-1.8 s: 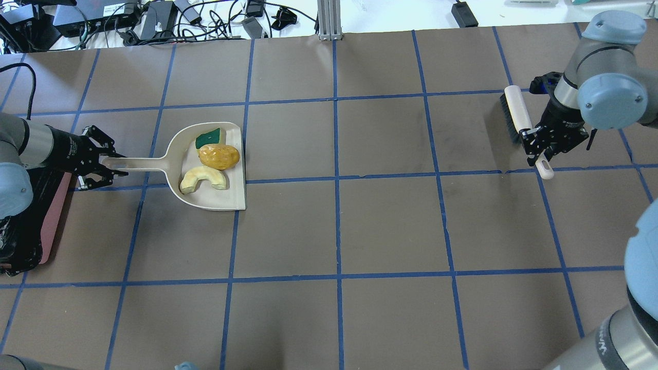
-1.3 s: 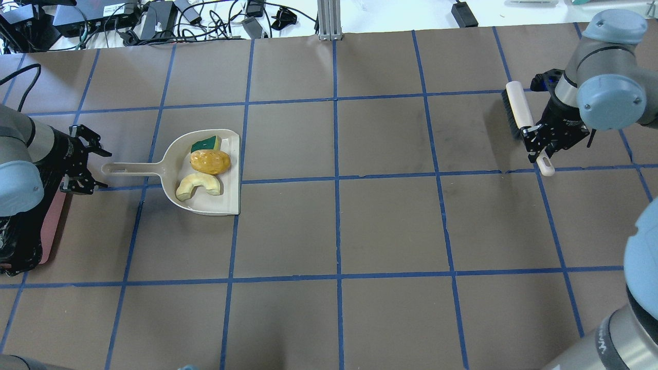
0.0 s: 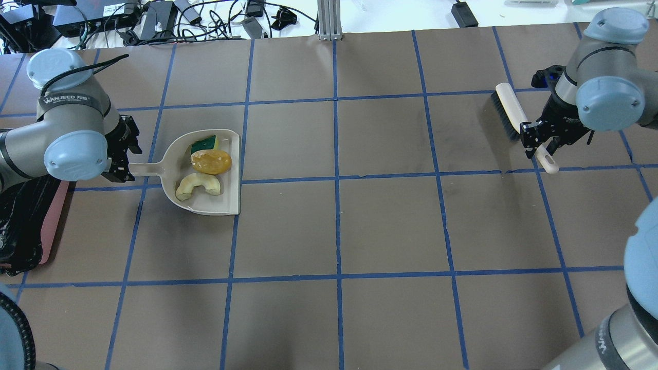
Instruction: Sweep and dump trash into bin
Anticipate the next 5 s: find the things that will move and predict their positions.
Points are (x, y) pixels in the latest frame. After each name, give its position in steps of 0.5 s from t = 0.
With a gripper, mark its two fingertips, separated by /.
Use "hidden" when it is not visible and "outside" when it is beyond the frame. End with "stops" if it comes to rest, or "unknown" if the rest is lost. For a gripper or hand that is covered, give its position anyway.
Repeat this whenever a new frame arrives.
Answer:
beige dustpan: (194, 172) (194, 172) (195, 172) (197, 172) (202, 168) (190, 157) (145, 156) (59, 178) hidden hidden hidden
green and yellow sponge: (207, 145) (207, 145) (208, 147) (212, 152) (215, 143) (203, 130) (161, 127) (77, 144) hidden hidden hidden
golden oval bread roll: (211, 161) (211, 161) (212, 164) (216, 168) (219, 162) (206, 149) (160, 147) (66, 167) hidden hidden hidden
pale curved croissant: (197, 184) (197, 184) (197, 185) (199, 188) (205, 185) (192, 174) (143, 176) (46, 198) hidden hidden hidden
robot's left gripper: (132, 180)/(139, 155) (135, 179)/(142, 155) (134, 182)/(141, 160) (138, 176)/(142, 165) (145, 174)/(149, 163) (141, 162)/(144, 151) (84, 158)/(90, 146) outside outside outside outside
robot's right gripper: (529, 155)/(547, 154) (533, 136)/(559, 133) (536, 120)/(578, 115) (535, 114)/(580, 110) (526, 113)/(572, 109) (519, 112)/(567, 109) (499, 115)/(549, 116) (487, 109)/(541, 114) (493, 99)/(550, 105) (465, 107)/(523, 112) (441, 118)/(497, 121)

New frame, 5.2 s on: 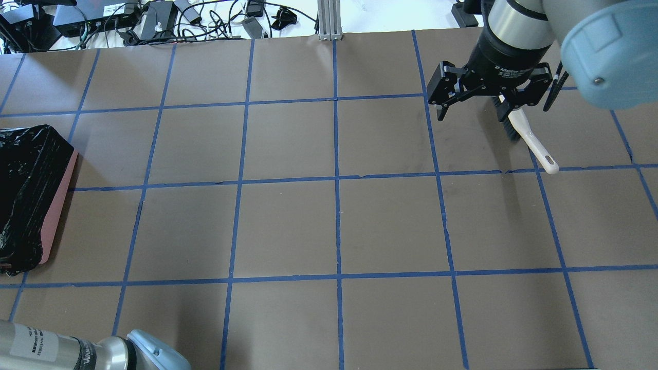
robot's right gripper: (441, 116)/(496, 118) (455, 111)/(509, 112) (470, 107)/(525, 108) (463, 108)/(517, 111) (462, 106)/(515, 108) (466, 99)/(520, 101) stops

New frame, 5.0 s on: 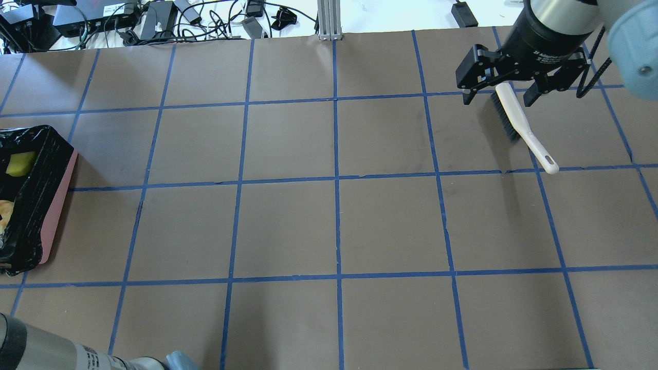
beige dustpan: hidden hidden (88, 123) (135, 106) (166, 97) (186, 93) (201, 111) (215, 129) (215, 125) (217, 129) (220, 133)
robot's left gripper: outside outside (26, 96)/(38, 85) (75, 97)/(80, 85) (104, 103)/(108, 92) (129, 99)/(131, 89) (155, 111)/(157, 101) (158, 130)/(162, 121) (159, 125)/(162, 116) (162, 131)/(165, 121) (166, 138)/(169, 129)

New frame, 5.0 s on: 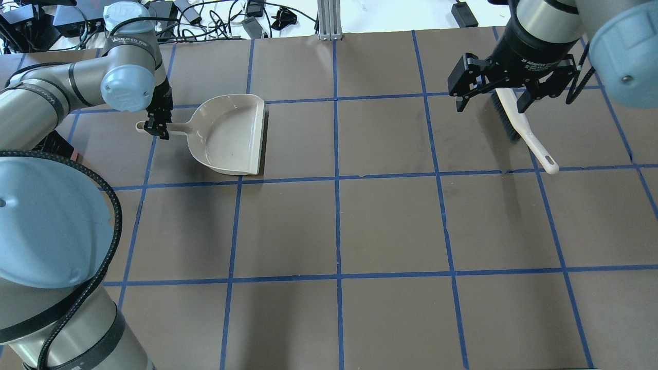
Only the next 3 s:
robot's left gripper: (166, 138)/(169, 129) (162, 137)/(167, 119) (141, 124)/(149, 94) (76, 79)/(89, 42) (31, 72)/(75, 41) (105, 89)/(157, 76) (178, 106)/(226, 102)

